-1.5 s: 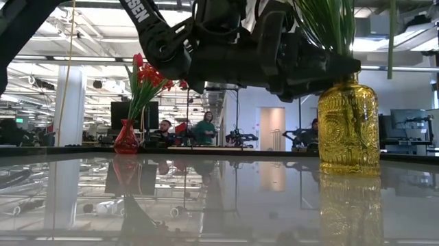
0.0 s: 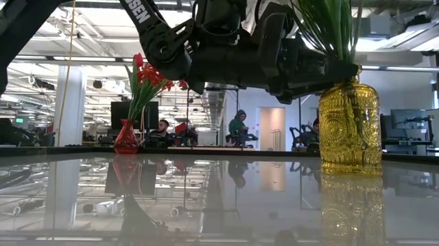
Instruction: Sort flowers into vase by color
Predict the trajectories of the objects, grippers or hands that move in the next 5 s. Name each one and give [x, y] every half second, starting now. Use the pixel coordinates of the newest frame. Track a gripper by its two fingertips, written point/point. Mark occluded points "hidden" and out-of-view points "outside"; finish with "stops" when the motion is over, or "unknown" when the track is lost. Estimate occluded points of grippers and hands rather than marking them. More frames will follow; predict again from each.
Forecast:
green-stemmed flower: [356, 51] [353, 61] [352, 66] [351, 68] [348, 70] stops
robot's left gripper: [350, 74]/[354, 67] [350, 74]/[354, 67] [350, 76]/[353, 69] [350, 77]/[353, 70] [350, 78]/[353, 71] [350, 77]/[353, 71] [350, 77]/[353, 70] [311, 86]/[308, 80] [208, 77]/[200, 74] [181, 30]/[180, 24] [161, 44]/[162, 38]
robot's right gripper: outside outside outside [331, 19]/[331, 20] [338, 5]/[337, 19] [381, 7]/[366, 34] outside outside outside/[412, 27] [369, 24]/[363, 40] [306, 31]/[306, 32]

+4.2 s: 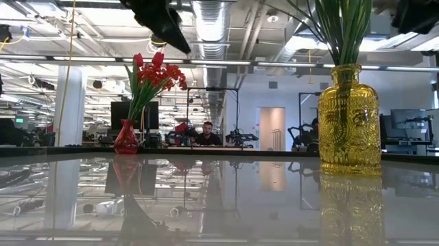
robot's left gripper: [190, 54]/[184, 48] [174, 33]/[174, 27] [151, 52]/[153, 46] [133, 62]/[133, 54] [126, 74]/[125, 64] [125, 80]/[122, 71] [123, 87]/[121, 80] stops
robot's right gripper: [424, 1]/[406, 30] [338, 31]/[336, 39] [301, 45]/[301, 45] [324, 65]/[324, 65] [338, 83]/[338, 83] [341, 88]/[340, 89] stops

